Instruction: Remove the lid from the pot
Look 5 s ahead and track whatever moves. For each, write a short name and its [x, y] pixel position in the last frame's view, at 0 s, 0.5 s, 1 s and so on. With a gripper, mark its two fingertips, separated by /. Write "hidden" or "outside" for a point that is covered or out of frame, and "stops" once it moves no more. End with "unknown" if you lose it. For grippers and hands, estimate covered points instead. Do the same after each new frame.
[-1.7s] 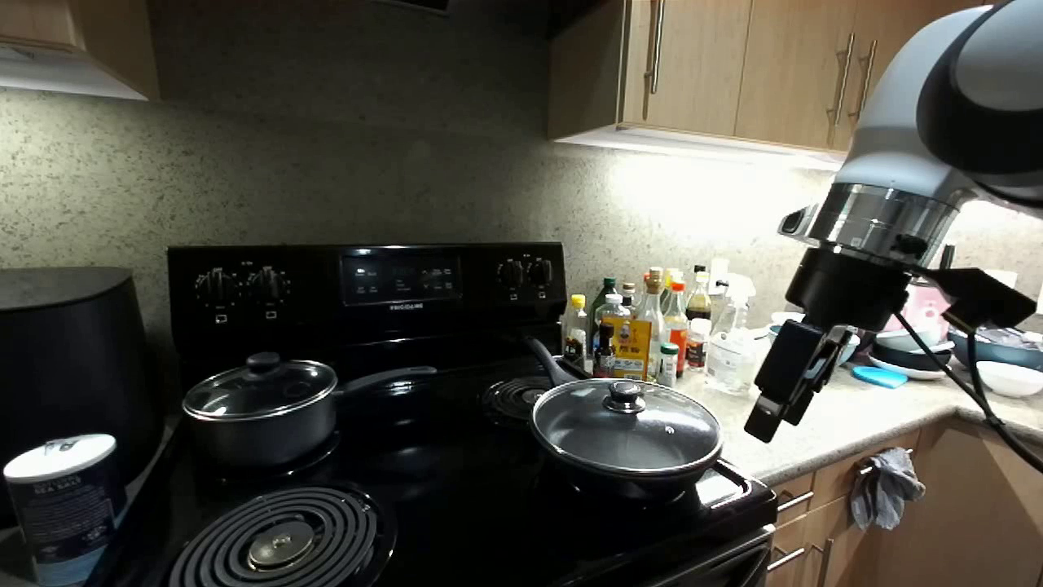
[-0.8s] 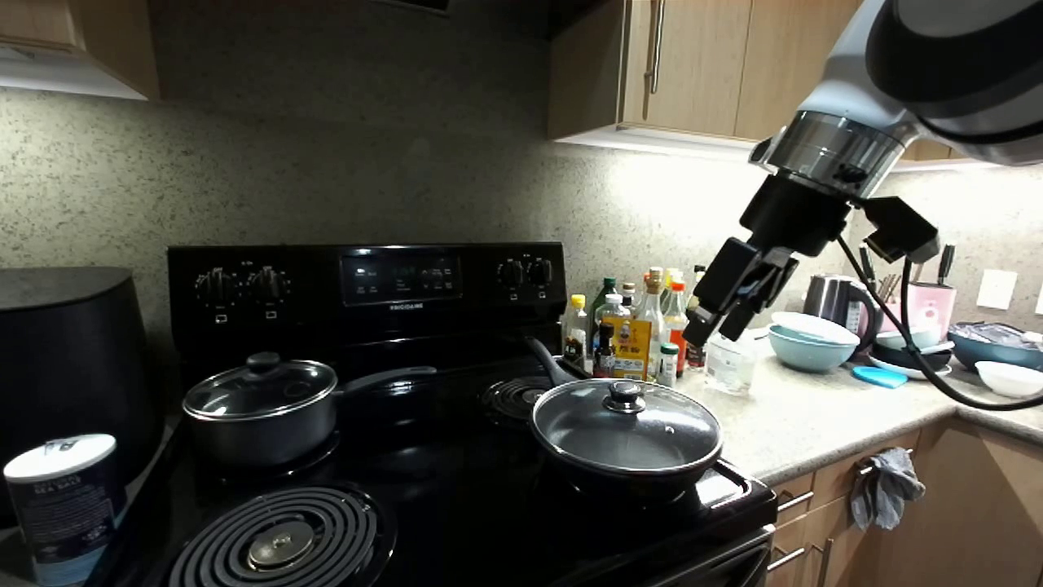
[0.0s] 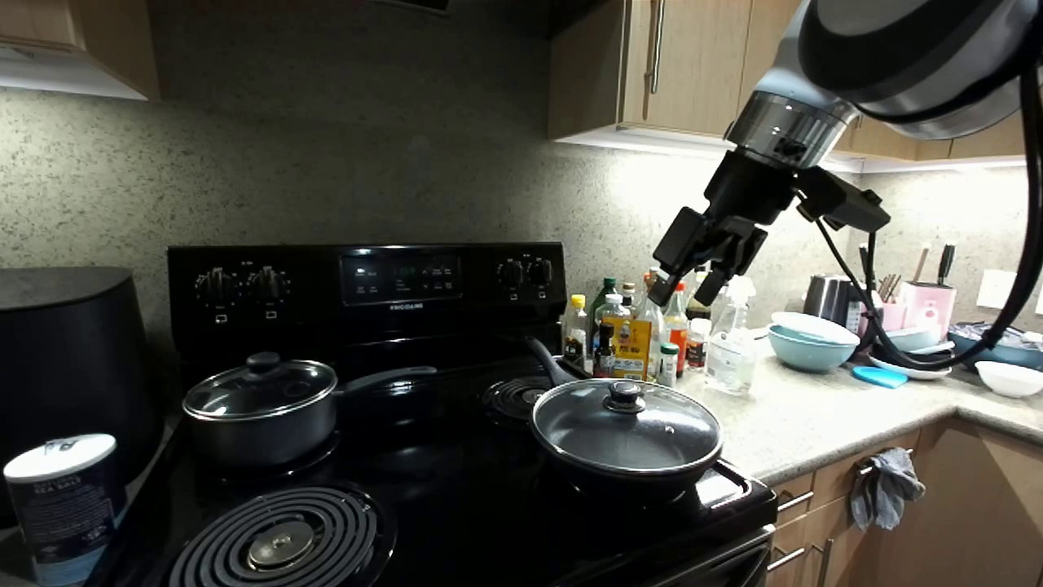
gripper: [700, 304]/[657, 304] [686, 309]/[641, 309] [697, 332]/[652, 333] [705, 345]/[658, 345] [691, 346]/[645, 350] [659, 353]/[613, 360] [659, 358]/[613, 364] [665, 385]/[618, 394] [663, 385]/[616, 393] [649, 373]/[602, 383] [645, 380]/[598, 389]

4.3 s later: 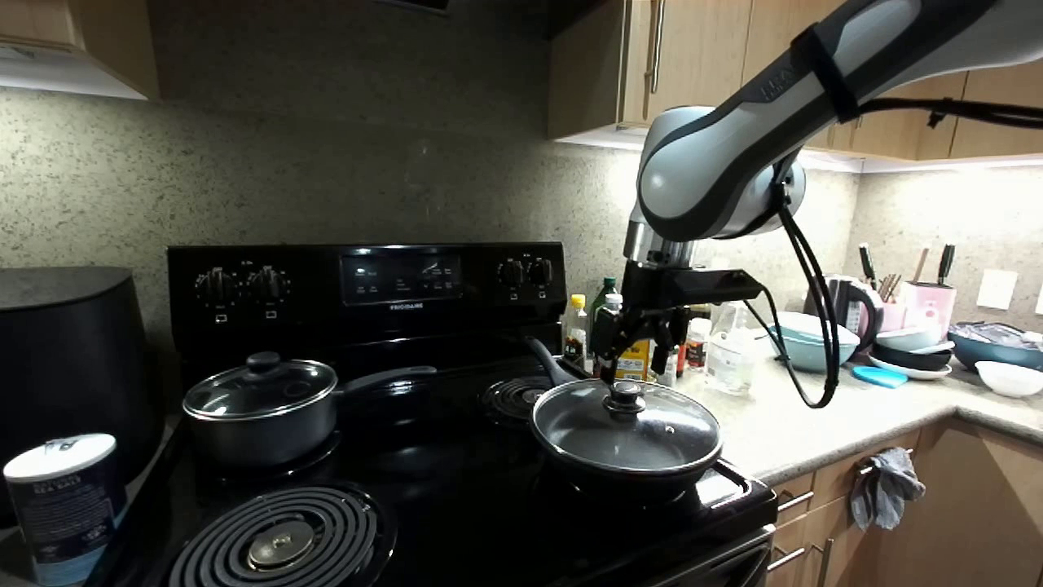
large glass lid: [626, 426] [626, 426] [626, 426] [626, 426] [626, 426] [626, 426] [623, 425] [618, 424] [607, 394] [610, 382] [645, 386]
gripper: [656, 373]/[609, 382] [646, 380]/[599, 389] [645, 380]/[597, 389] [640, 383]/[592, 393] [643, 386]/[595, 395] [646, 395]/[599, 405] [633, 399]/[607, 404] [633, 398]/[607, 403] [622, 366]/[596, 370] [621, 362]/[595, 365] [664, 366]/[637, 366]

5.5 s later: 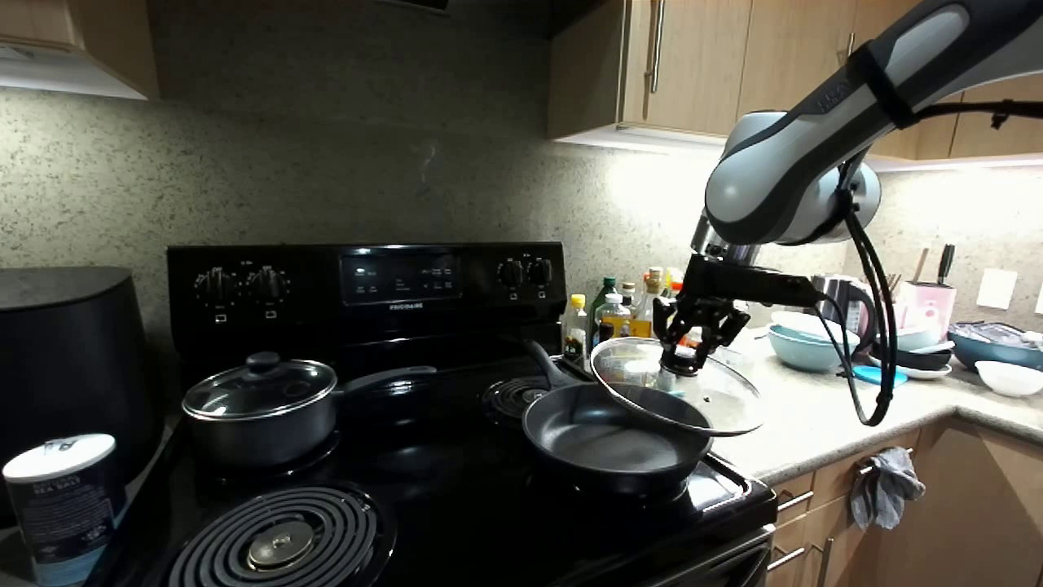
large glass lid: [676, 386] [687, 396] [725, 396] [734, 400] [753, 407] [783, 416] [784, 426] [771, 420] [766, 420] [765, 429] [753, 421]
gripper: [696, 366]/[667, 364] [702, 376]/[673, 374] [743, 381]/[713, 375] [755, 387]/[724, 379] [763, 394]/[732, 386] [803, 400]/[772, 390] [801, 413]/[770, 403] [785, 408]/[756, 399] [781, 407]/[753, 398] [779, 418]/[751, 410] [764, 411]/[738, 403]

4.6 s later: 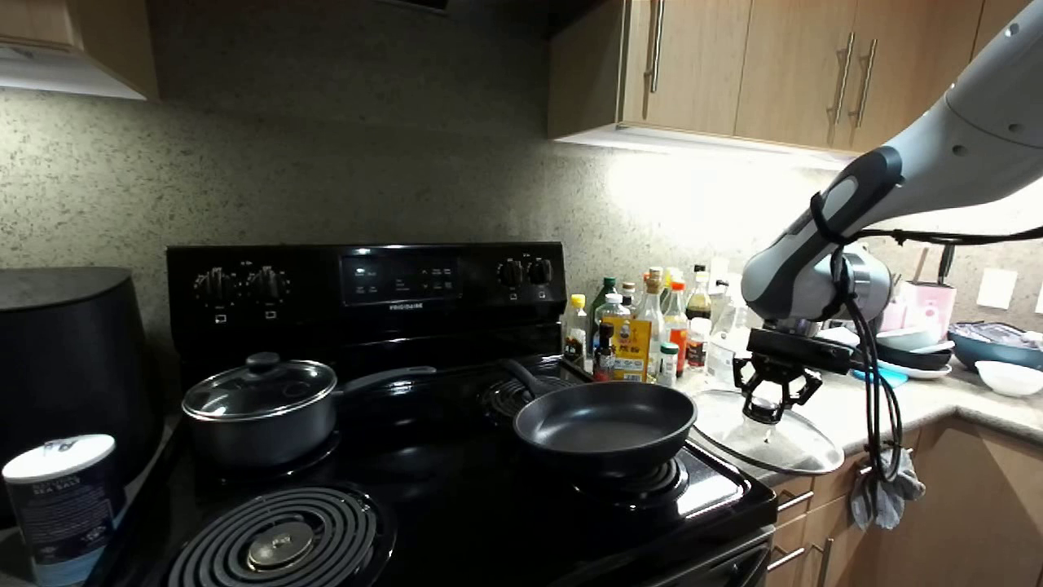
large glass lid: [764, 430] [750, 418] [741, 418] [735, 420] stops
gripper: [777, 418]/[749, 410] [762, 408]/[735, 400] [754, 408]/[728, 400] [747, 408]/[722, 400] [745, 408]/[720, 401] [752, 408]/[713, 397] [749, 389]/[703, 376] [728, 349]/[682, 335] [721, 351]/[676, 340] [697, 352]/[650, 346] [706, 351]/[658, 344]

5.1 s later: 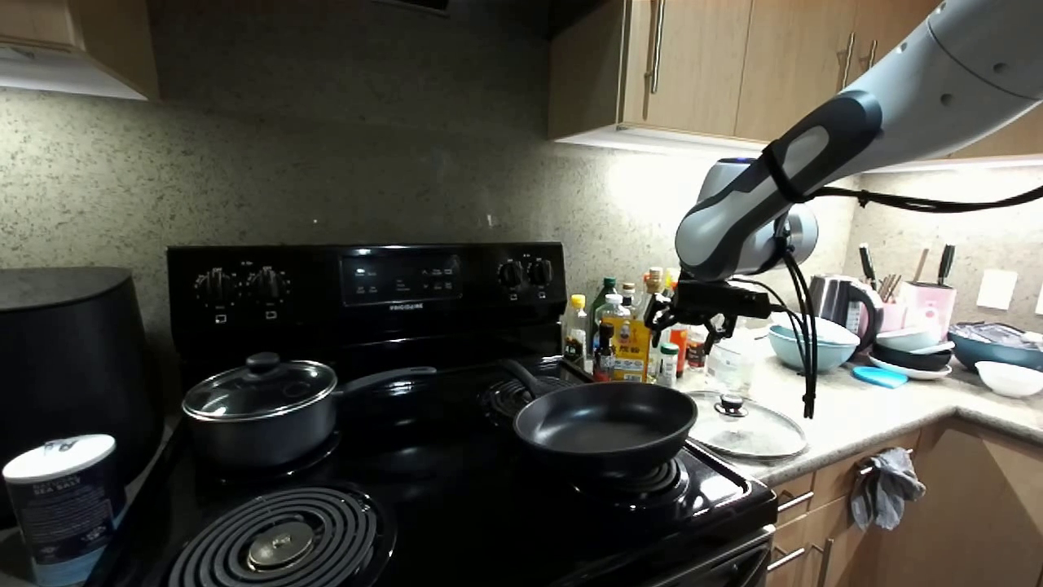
gripper: [704, 352]/[657, 345] [682, 375]/[634, 374] [683, 388]/[635, 390] [682, 410]/[633, 415] [674, 430]/[643, 434] [661, 425]/[652, 427] stops

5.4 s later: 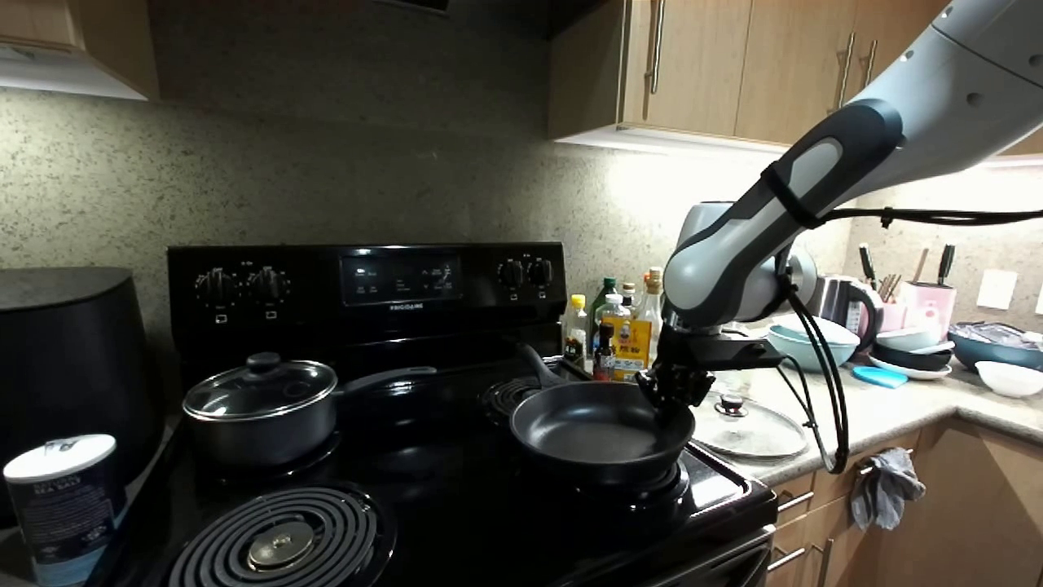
black frying pan: [598, 427] [599, 429] [608, 435] [610, 435] [617, 436] stops
gripper: [666, 425]/[660, 425] [667, 429]/[661, 430] [679, 438]/[672, 439] [679, 436]/[672, 436] [685, 436]/[678, 436] [688, 438]/[681, 438] [689, 439]/[682, 439] [703, 443]/[674, 442] [702, 398]/[656, 401] [692, 341]/[646, 342] [695, 328]/[648, 327]

